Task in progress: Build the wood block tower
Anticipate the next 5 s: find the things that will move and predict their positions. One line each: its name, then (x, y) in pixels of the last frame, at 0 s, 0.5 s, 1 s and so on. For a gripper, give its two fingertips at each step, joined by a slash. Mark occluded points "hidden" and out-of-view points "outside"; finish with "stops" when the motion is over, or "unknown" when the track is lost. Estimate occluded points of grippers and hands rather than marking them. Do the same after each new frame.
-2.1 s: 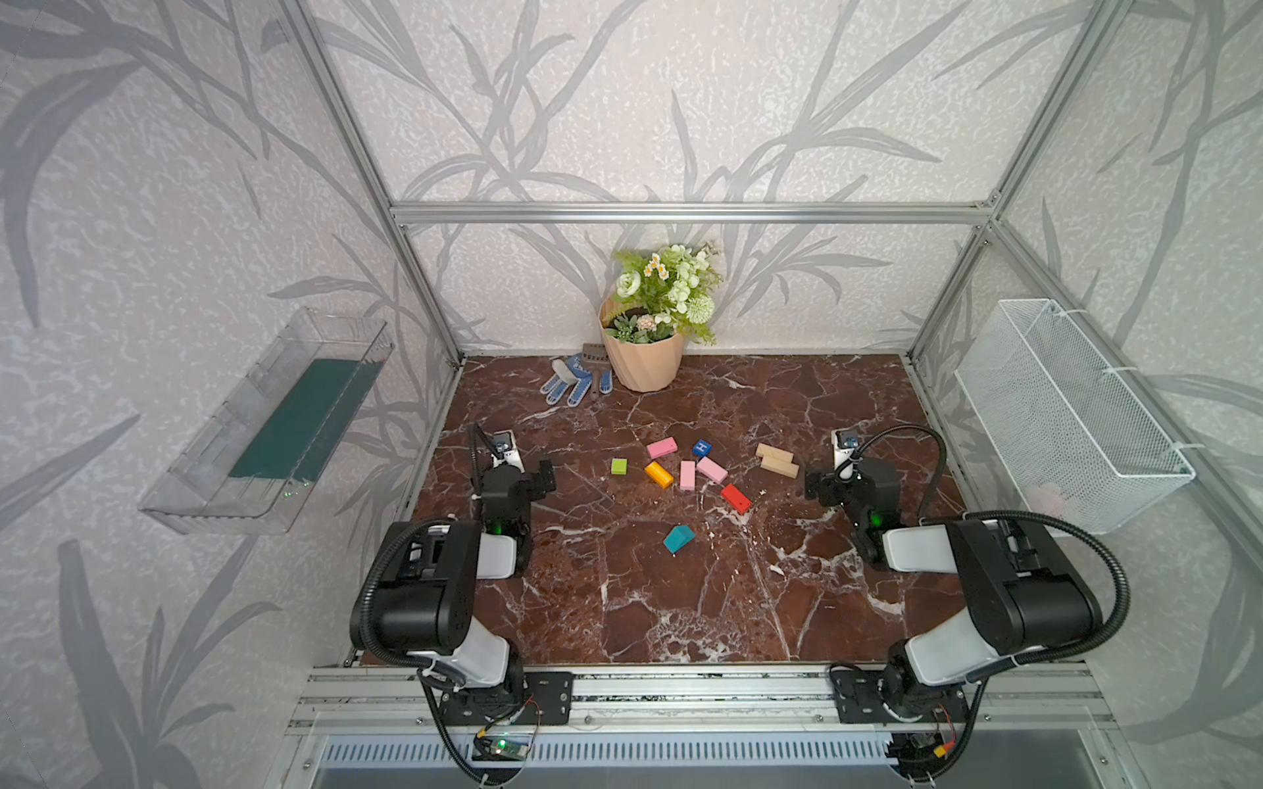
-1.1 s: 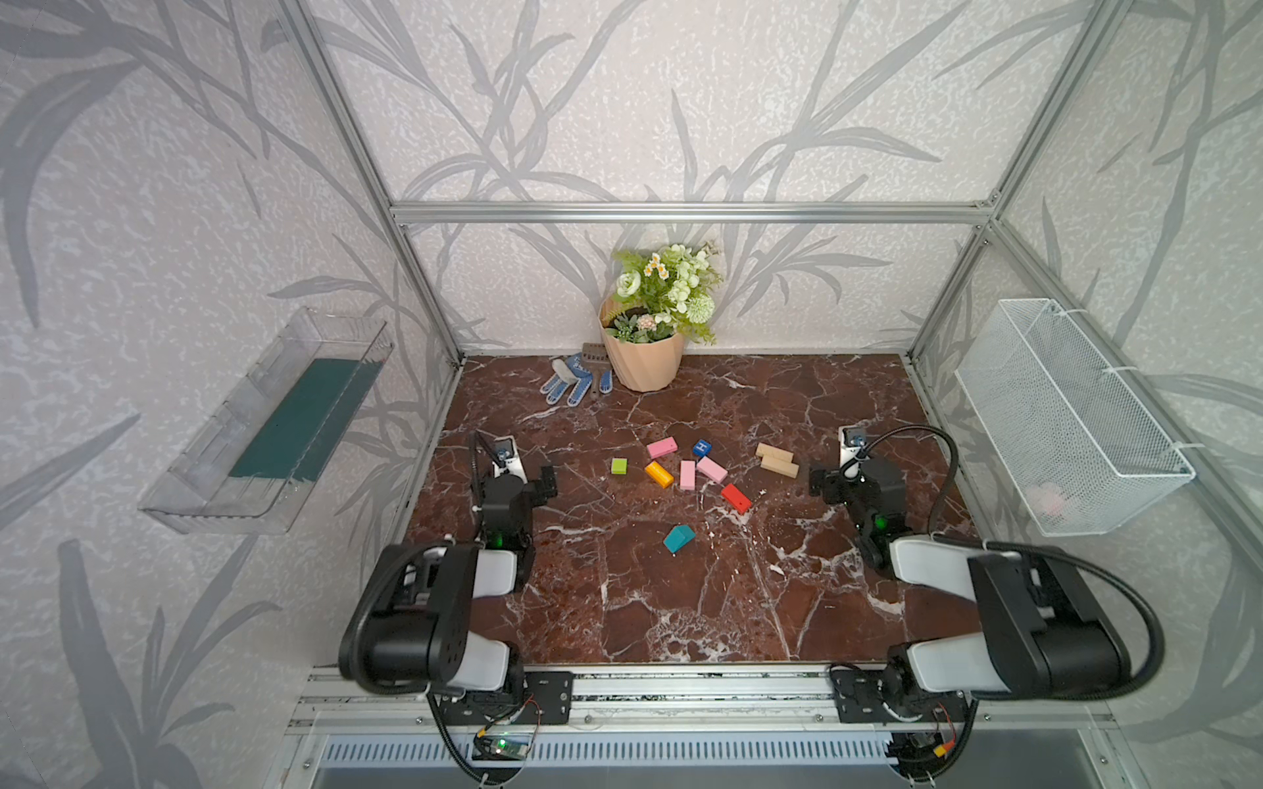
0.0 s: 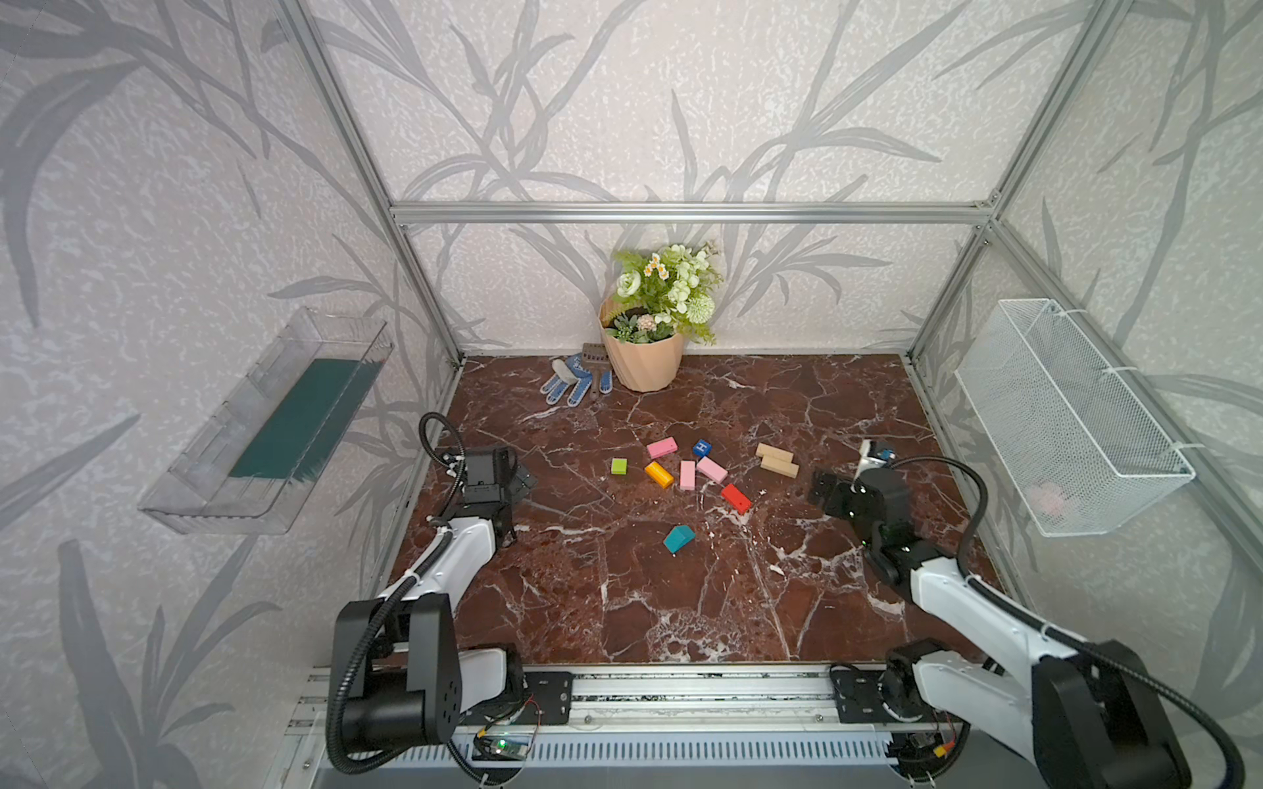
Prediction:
robot's right gripper: (815, 471)/(860, 483) (757, 468)/(804, 461) (762, 471)/(808, 468) (767, 465)/(809, 475) (759, 466)/(800, 473) (758, 463)/(797, 469) (762, 464)/(795, 469) (763, 500)/(799, 500) (758, 532)/(795, 530) (710, 544)/(747, 538) (701, 536)/(737, 531)

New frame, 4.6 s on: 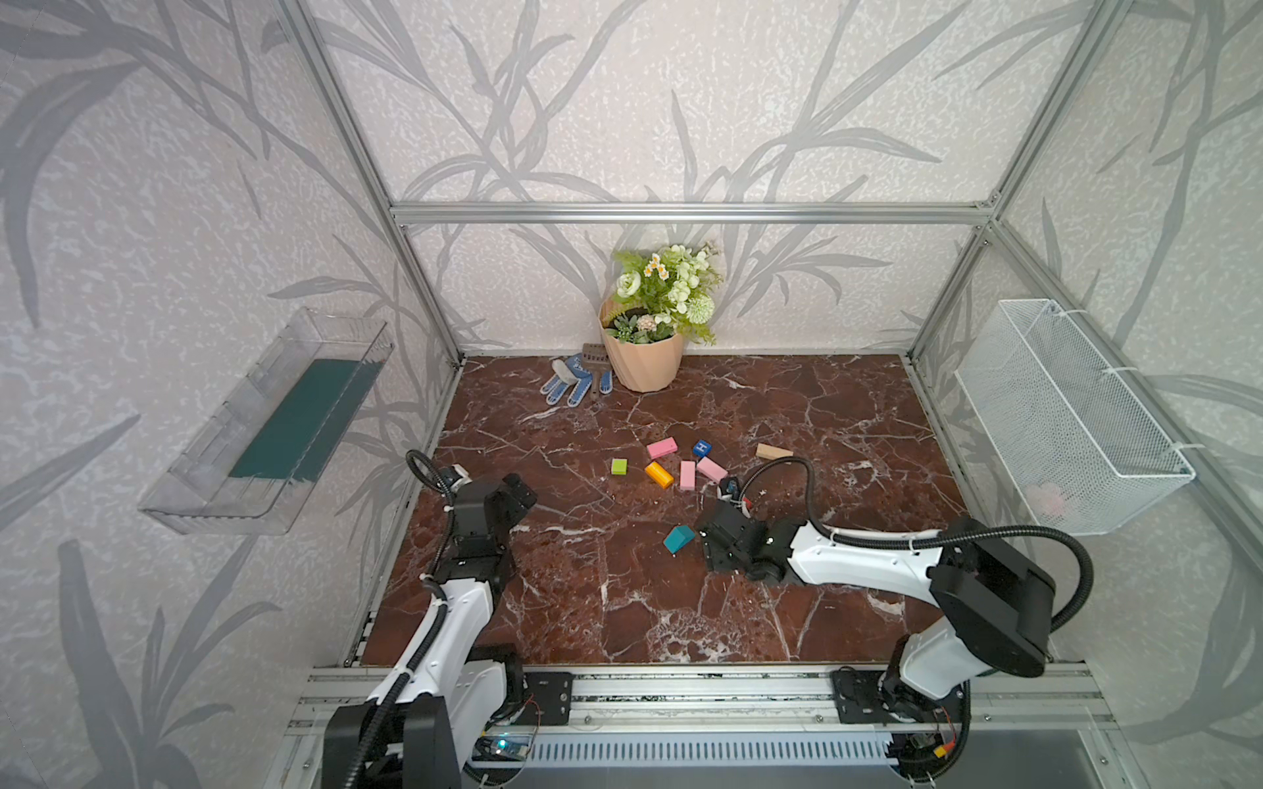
robot's left gripper: (474, 511)/(514, 477) (474, 511)/(514, 477) (475, 511)/(514, 477) (475, 511)/(514, 477) (475, 511)/(514, 477) (475, 511)/(514, 477) (475, 511)/(514, 477) (475, 511)/(514, 477) (475, 511)/(514, 477) (482, 501)/(522, 470) (550, 473)/(596, 469)
robot's right gripper: (708, 544)/(745, 538) (702, 532)/(737, 528) (690, 522)/(724, 517) (676, 537)/(712, 530) (698, 540)/(734, 535) (702, 541)/(738, 537) (702, 542)/(745, 536) (715, 520)/(764, 517) (777, 502)/(829, 509) (801, 481)/(852, 494) (757, 448)/(802, 455)

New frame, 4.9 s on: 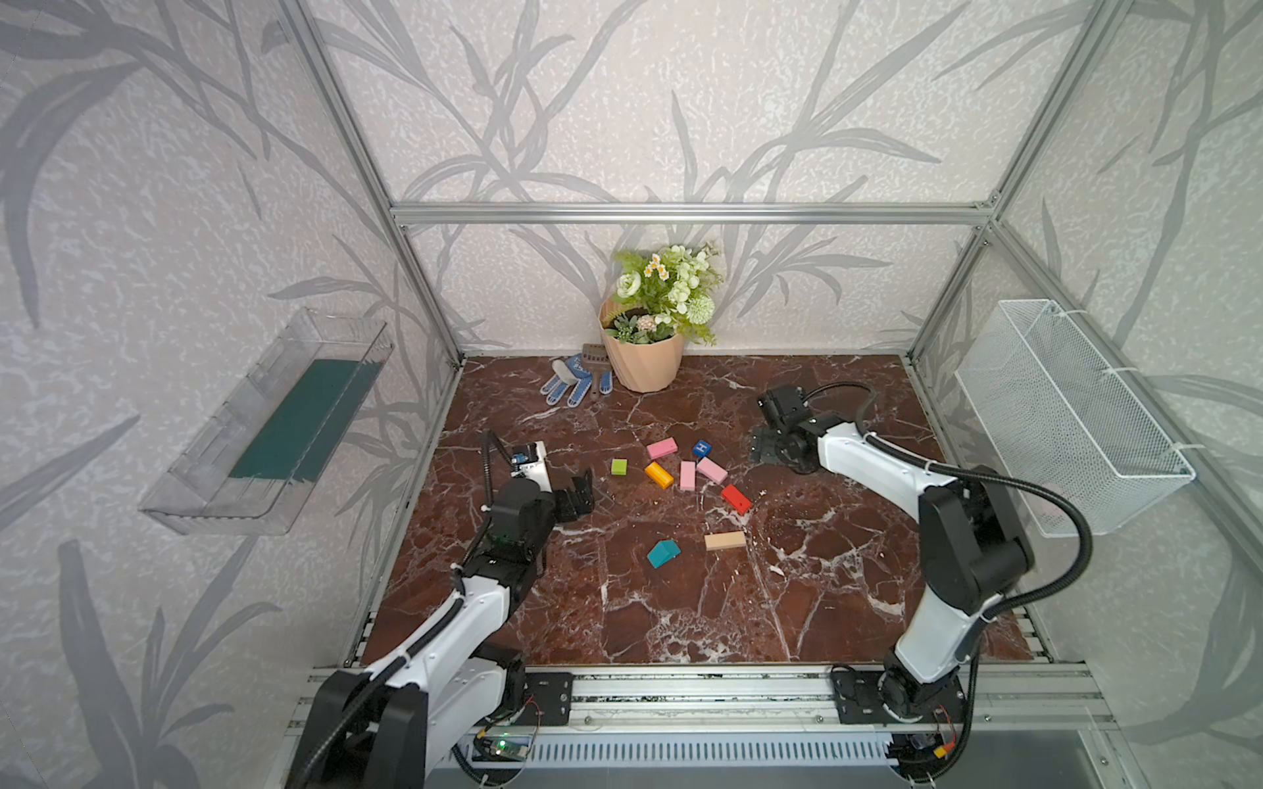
robot's left gripper: (542, 475)/(588, 470) (573, 463)/(617, 465) (568, 476)/(612, 483) (569, 469)/(609, 480) (582, 471)/(618, 487) stops
robot's right gripper: (761, 448)/(808, 456) (757, 458)/(800, 463) (763, 453)/(805, 458) (748, 442)/(789, 447) (752, 449)/(792, 455) (745, 455)/(781, 458) (736, 466)/(761, 468) (727, 462)/(753, 464) (748, 461)/(783, 463) (753, 450)/(788, 453) (769, 443)/(803, 450)

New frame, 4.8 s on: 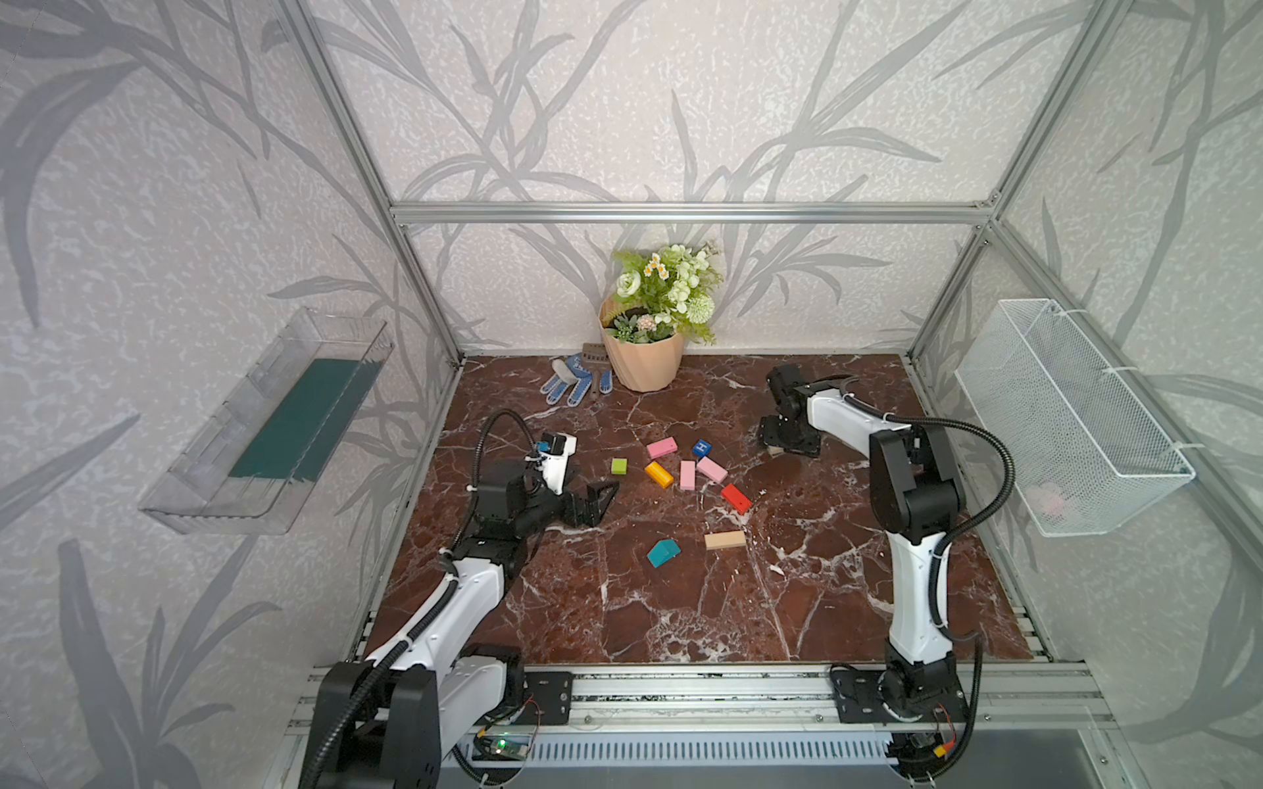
robot's right gripper: (764, 446)/(800, 452) (772, 442)/(810, 452) (765, 427)/(805, 437) (762, 419)/(803, 427) (760, 412)/(800, 420) (760, 429)/(800, 437) (761, 444)/(801, 449) (764, 430)/(805, 436) (755, 426)/(795, 432) (752, 443)/(793, 446) (756, 448)/(788, 449)

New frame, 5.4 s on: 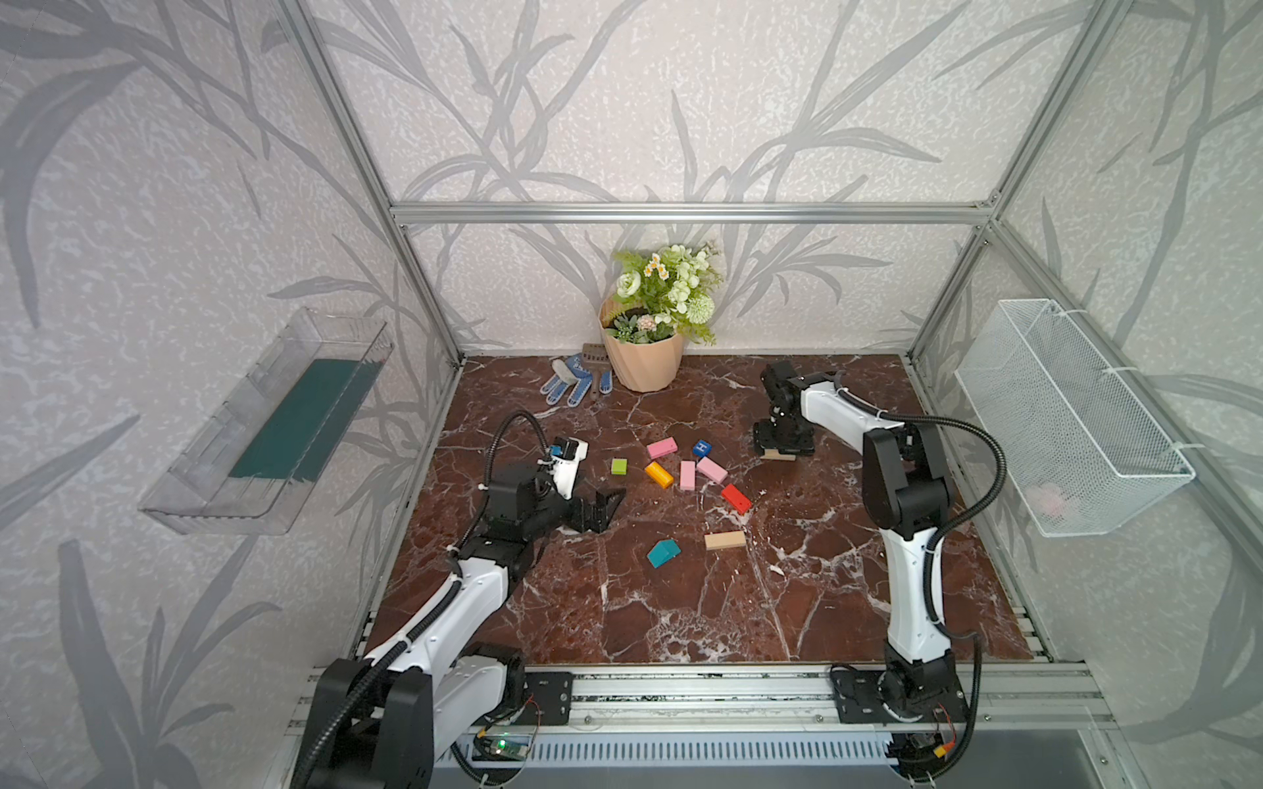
robot's right gripper: (760, 453)/(791, 454) (768, 497)/(805, 498) (740, 538)/(778, 536) (717, 552)/(754, 549) (710, 556)/(747, 551) (708, 567)/(745, 561) (697, 558)/(733, 553) (702, 558)/(739, 553) (708, 557)/(744, 551) stops

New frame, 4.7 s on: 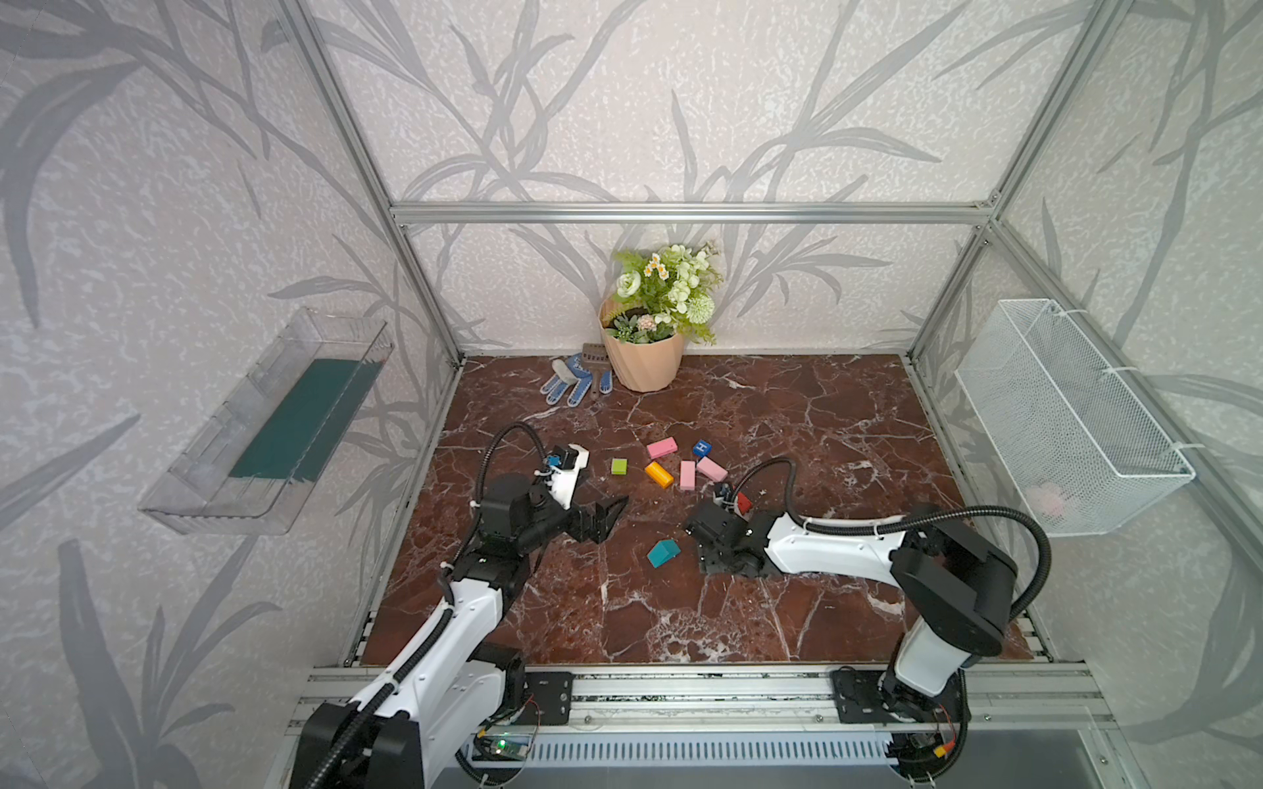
robot's right gripper: (708, 551)/(744, 546) (709, 549)/(746, 544) (707, 546)/(748, 541) (713, 551)/(759, 541) (723, 556)/(764, 547) (729, 556)/(756, 550) (725, 553)/(750, 546) (723, 551)/(744, 545) (721, 550)/(743, 544) (714, 546)/(756, 534) (734, 510)/(782, 502)

